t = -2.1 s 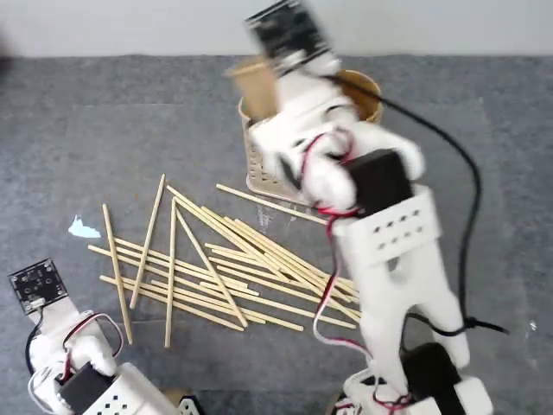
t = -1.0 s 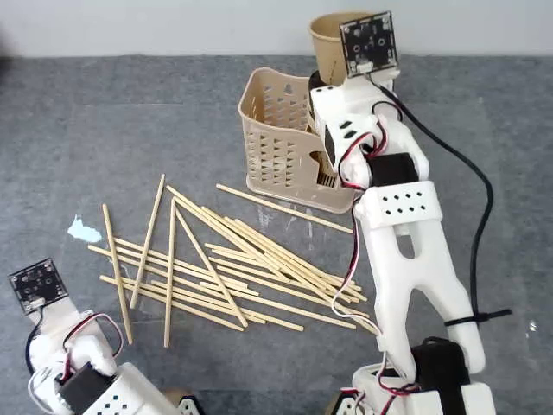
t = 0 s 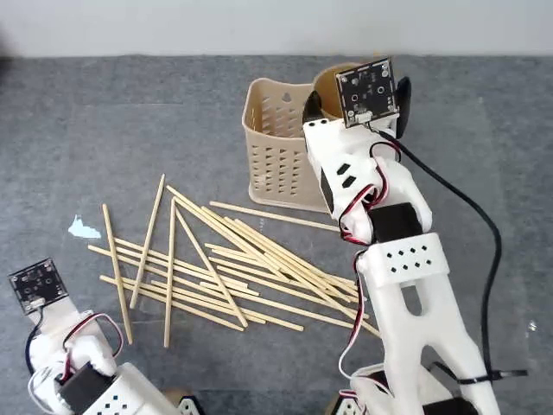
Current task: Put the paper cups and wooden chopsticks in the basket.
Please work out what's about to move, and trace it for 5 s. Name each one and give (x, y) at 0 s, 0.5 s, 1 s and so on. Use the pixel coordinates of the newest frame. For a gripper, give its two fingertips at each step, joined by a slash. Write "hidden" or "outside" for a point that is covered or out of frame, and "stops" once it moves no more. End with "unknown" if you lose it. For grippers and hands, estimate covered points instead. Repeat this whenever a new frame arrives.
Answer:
wooden chopstick: (263, 248) (263, 248) (263, 248) (263, 248) (263, 248) (263, 248) (263, 248) (261, 249) (255, 251) (250, 253) (247, 253)
wooden chopstick: (288, 260) (288, 260) (288, 260) (288, 260) (288, 260) (288, 260) (288, 260) (288, 260) (285, 264) (282, 268) (281, 270)
wooden chopstick: (232, 240) (232, 240) (232, 240) (232, 240) (232, 240) (232, 240) (232, 240) (231, 241) (229, 242) (224, 246) (219, 251)
right gripper: (314, 93)/(404, 79) (315, 92)/(376, 85) (317, 92)/(347, 90) (319, 96)/(341, 95) (297, 135)/(317, 130) (252, 212)/(271, 201) (233, 248)/(256, 232) (228, 254)/(256, 234) (230, 254)/(251, 238) (230, 249)/(245, 238) (226, 238)/(240, 228)

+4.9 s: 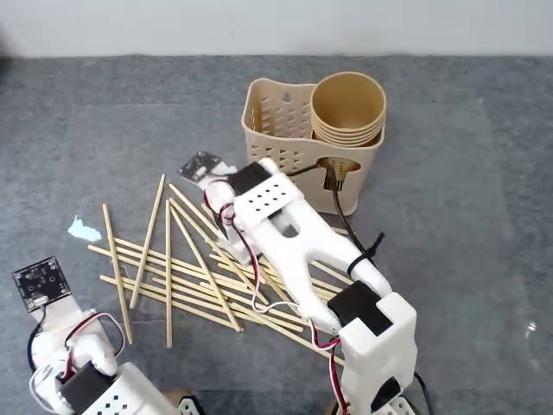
wooden chopstick: (221, 233) (221, 233) (221, 233) (221, 233) (221, 233) (205, 190) (217, 103) (239, 72) (250, 90) (262, 109) hidden
wooden chopstick: (247, 253) (247, 253) (247, 253) (245, 253) (244, 253) (236, 218) (240, 134) hidden hidden hidden hidden
right gripper: (229, 244)/(241, 235) (216, 213)/(233, 201) (210, 230)/(230, 214) (213, 239)/(232, 222) (216, 233)/(225, 227) (209, 200)/(218, 192) (208, 103)/(222, 95) (219, 56)/(242, 47) (237, 66)/(267, 58) (255, 77)/(292, 68) (250, 159)/(284, 144)

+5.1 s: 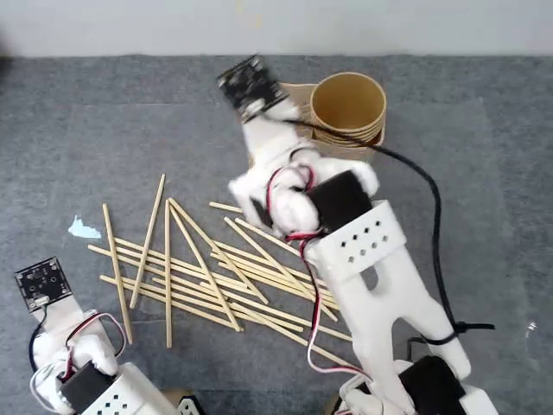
wooden chopstick: (281, 270) (281, 270) (281, 270) (277, 261) (273, 253) (270, 245) hidden hidden hidden (276, 117) (276, 117)
wooden chopstick: (282, 268) (282, 268) (282, 268) (279, 273) (275, 277) (272, 282) stops
right gripper: (246, 185)/(278, 168) (232, 242)/(257, 223) (232, 252)/(258, 232) (228, 238)/(249, 222) (225, 224)/(240, 213) (221, 210)/(231, 203) (221, 95)/(237, 90) (235, 1)/(257, 0) (253, 17)/(279, 10) (264, 109)/(290, 98) (242, 190)/(267, 175)

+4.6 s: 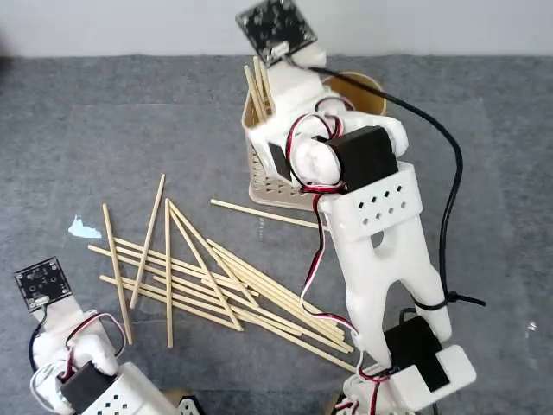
wooden chopstick: (213, 253) (213, 253) (214, 253) (214, 253) (214, 253) (215, 254) (217, 254) (220, 254) (222, 251) stops
wooden chopstick: (272, 282) (272, 282) (272, 282) (272, 282) (272, 282) (273, 281) (277, 279) (280, 277) stops
right gripper: (266, 131)/(292, 119) (236, 204)/(260, 189) (214, 263)/(236, 246) (218, 265)/(238, 250) (220, 267)/(238, 253) (217, 268)/(236, 254) (216, 271)/(237, 255) (216, 270)/(236, 255) (217, 259)/(230, 249) (220, 254)/(231, 246) (219, 259)/(232, 249)

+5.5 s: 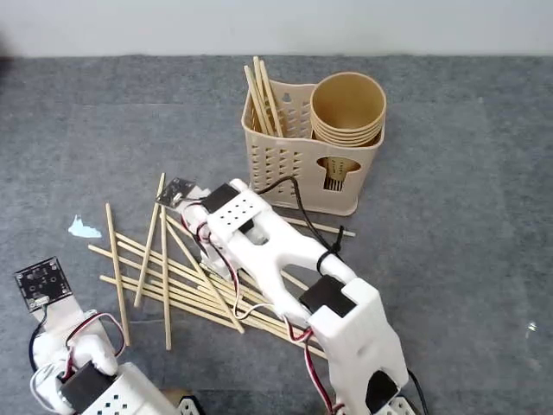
wooden chopstick: (267, 115) (267, 115) (267, 115) (267, 115) (267, 115) (267, 115) (269, 112) (272, 108) (275, 105) stops
wooden chopstick: (263, 118) (263, 118) (263, 118) (263, 118) (263, 118) (263, 118) (265, 116) (267, 112) (269, 109) stops
wooden chopstick: (276, 117) (276, 117) (276, 117) (276, 117) (276, 117) (276, 117) (277, 113) (279, 108) (281, 104) stops
wooden chopstick: (220, 257) (189, 168) hidden hidden (271, 116) (271, 116) (272, 113) (272, 110) stops
wooden chopstick: (283, 218) hidden hidden (283, 218) (283, 218) (283, 218) (285, 217) (288, 215) (291, 214) (298, 238) (301, 246)
wooden chopstick: (283, 275) (283, 275) (283, 275) (283, 275) (283, 275) (283, 275) (283, 275) (283, 275) (283, 275) (277, 294) (275, 299)
right gripper: (216, 260)/(225, 253) (205, 190)/(215, 182) (214, 108)/(228, 102) (237, 18)/(255, 17) (260, 8)/(286, 0) (257, 77)/(285, 65) (251, 124)/(277, 111) (245, 162)/(269, 149) (240, 200)/(261, 186) (229, 240)/(244, 225) (215, 232)/(228, 217)

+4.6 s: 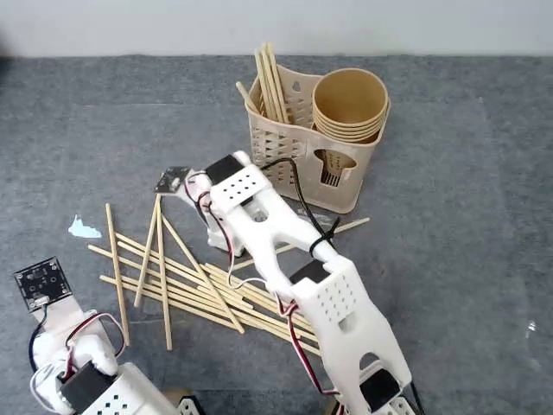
wooden chopstick: (300, 244) (301, 246) (301, 246) (301, 246) (305, 247) (310, 247) stops
wooden chopstick: (202, 273) (202, 273) (202, 273) (202, 273) (203, 274) (203, 274) (188, 287) (168, 302) (153, 315) stops
wooden chopstick: (163, 276) (163, 276) (163, 276) (163, 276) (164, 273) (166, 269) (160, 269) (152, 271) (146, 272) stops
wooden chopstick: (275, 299) (275, 299) (275, 299) (275, 299) (272, 299) (269, 299) (269, 300) (270, 302) (271, 302) (266, 300) (259, 298)
right gripper: (226, 248)/(240, 233) (212, 227)/(225, 213) (233, 257)/(247, 241) (239, 286)/(256, 269) (236, 295)/(254, 278) (232, 298)/(250, 281) (233, 300)/(249, 285) (236, 302)/(248, 290) (238, 302)/(248, 292) (239, 293)/(248, 285) (238, 290)/(246, 283)

